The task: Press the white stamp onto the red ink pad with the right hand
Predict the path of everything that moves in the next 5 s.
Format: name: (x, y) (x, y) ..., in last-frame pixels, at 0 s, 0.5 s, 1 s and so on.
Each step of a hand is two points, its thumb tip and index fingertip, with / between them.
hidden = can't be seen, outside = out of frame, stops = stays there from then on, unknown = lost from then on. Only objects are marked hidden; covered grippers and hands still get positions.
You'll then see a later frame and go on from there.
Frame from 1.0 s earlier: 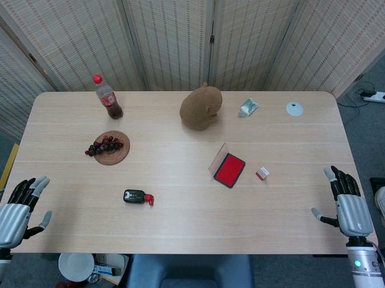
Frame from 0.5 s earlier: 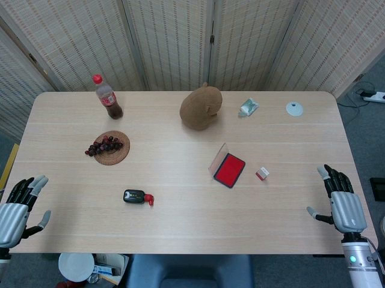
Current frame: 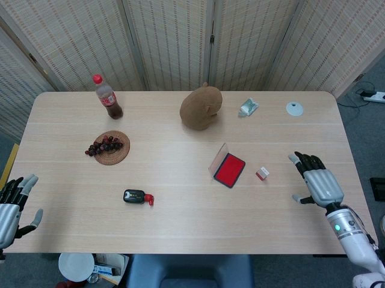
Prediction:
white stamp with red base: (262, 173) (262, 173) (262, 173) (262, 173) (262, 173) (262, 173) (262, 173) (262, 173) (262, 172) (261, 169) (252, 165)
left robot hand: (41, 210)/(37, 178) (37, 208)/(32, 175) (34, 205)/(28, 174) (30, 204)/(24, 173) (29, 204)/(23, 174) stops
right robot hand: (294, 196)/(289, 156) (286, 181)/(273, 145) (280, 180)/(266, 151) (273, 182)/(258, 158) (270, 183)/(256, 162) (270, 180)/(258, 164) (268, 178)/(256, 165) (267, 176)/(258, 166) (267, 175)/(259, 165) (266, 172)/(258, 163) (257, 169)/(249, 159)

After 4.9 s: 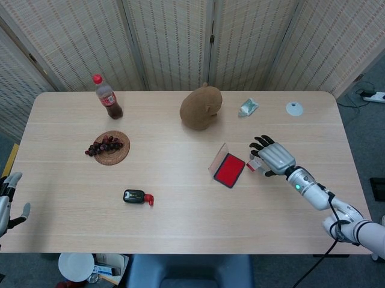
white stamp with red base: (254, 165) (239, 166) (236, 167) (235, 168) (236, 167) (254, 172) (262, 177) (262, 179) (263, 182) stops
right robot hand: (259, 169)/(251, 159) (245, 170)/(237, 160) (240, 171)/(233, 161) (240, 171)/(231, 162) (241, 170)/(233, 161) (258, 176)/(251, 166) (267, 181)/(260, 171) (266, 184)/(258, 173) (268, 186)/(258, 171) (273, 186)/(259, 158) (282, 185)/(271, 151)

